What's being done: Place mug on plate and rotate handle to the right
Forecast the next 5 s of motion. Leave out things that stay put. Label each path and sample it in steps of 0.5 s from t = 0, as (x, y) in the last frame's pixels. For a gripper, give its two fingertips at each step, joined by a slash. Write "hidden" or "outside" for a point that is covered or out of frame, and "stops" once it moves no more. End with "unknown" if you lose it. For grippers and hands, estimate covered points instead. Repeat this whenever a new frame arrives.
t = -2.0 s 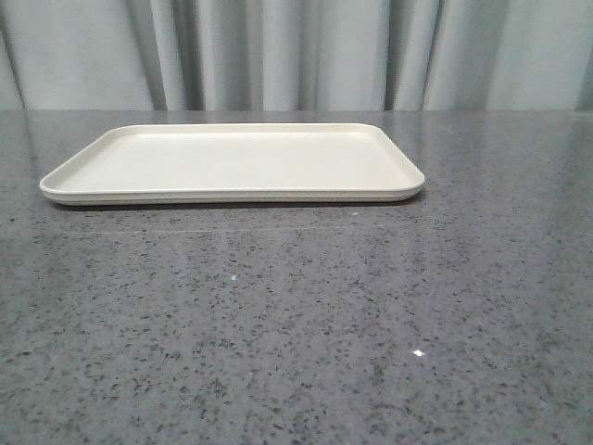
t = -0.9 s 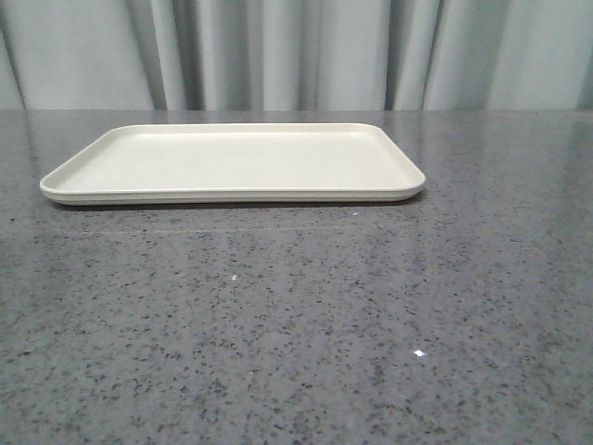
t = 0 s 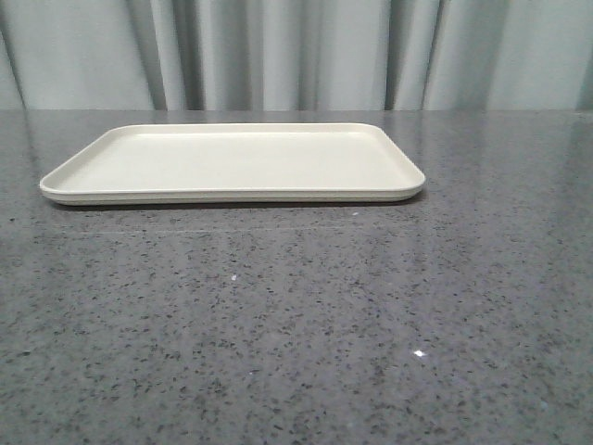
white smiley mug with black handle: hidden hidden hidden hidden hidden hidden hidden hidden hidden (113, 28) (221, 70)

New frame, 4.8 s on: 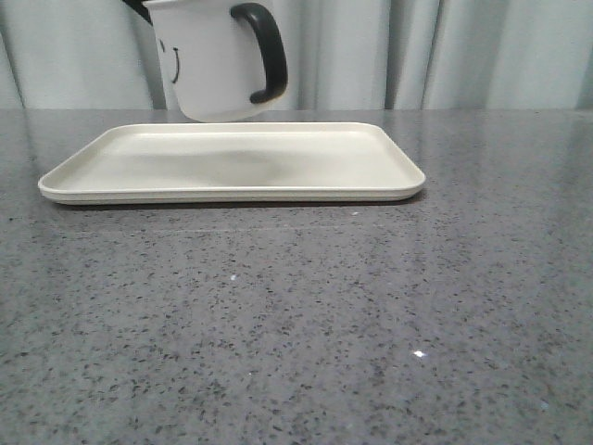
white smiley mug with black handle: (217, 56) (228, 90) (239, 125) stops
left gripper: (158, 29)/(168, 25) (174, 65)/(183, 62) (190, 102)/(199, 99) (180, 102)/(214, 98) (170, 102)/(229, 97) outside outside outside outside outside outside

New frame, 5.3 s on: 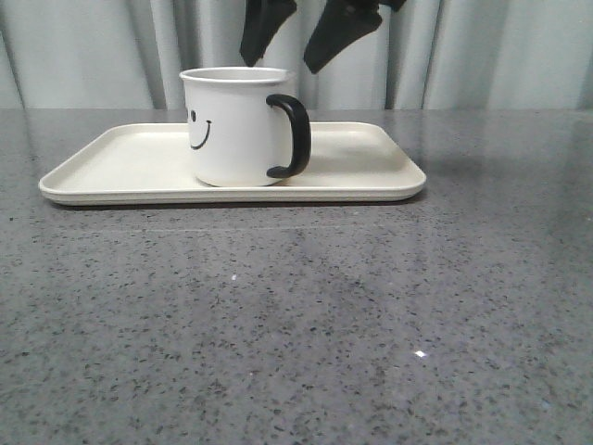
white smiley mug with black handle: (242, 127) (242, 127) (249, 123) (265, 78) (256, 76) (235, 98) (234, 115) (233, 124) stops
right gripper: (249, 66)/(313, 73) (254, 101)/(310, 108) (281, 103)/(289, 106) (272, 53)/(280, 55) (250, 51)/(259, 51) (226, 77)/(236, 76) (226, 95)/(235, 94) (225, 106)/(234, 104) (229, 105)/(241, 101) (221, 89)/(247, 82) outside

